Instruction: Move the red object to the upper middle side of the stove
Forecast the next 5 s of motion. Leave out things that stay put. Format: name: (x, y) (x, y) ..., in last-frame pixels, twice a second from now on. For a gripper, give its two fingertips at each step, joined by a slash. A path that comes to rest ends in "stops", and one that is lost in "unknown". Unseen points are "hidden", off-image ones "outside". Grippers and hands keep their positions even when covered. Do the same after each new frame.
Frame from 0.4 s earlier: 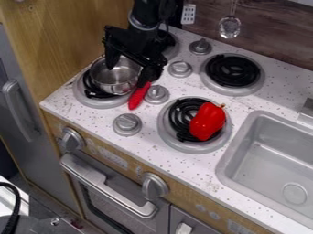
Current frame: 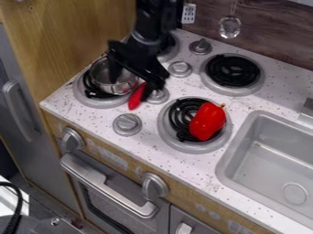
red bell pepper: (207, 121) (207, 121) (207, 121) (207, 121) (204, 120) (206, 104) (204, 65) (198, 61) (197, 54) stops
black robot gripper: (112, 83)/(143, 101) (142, 96)/(173, 113) (172, 109)/(202, 125) (184, 117)/(213, 131) (183, 125)/(210, 138) (186, 109)/(214, 122) (186, 70)/(211, 83) (182, 67)/(205, 77) (183, 60)/(206, 69) (172, 70)/(197, 80) (156, 76)/(186, 86)

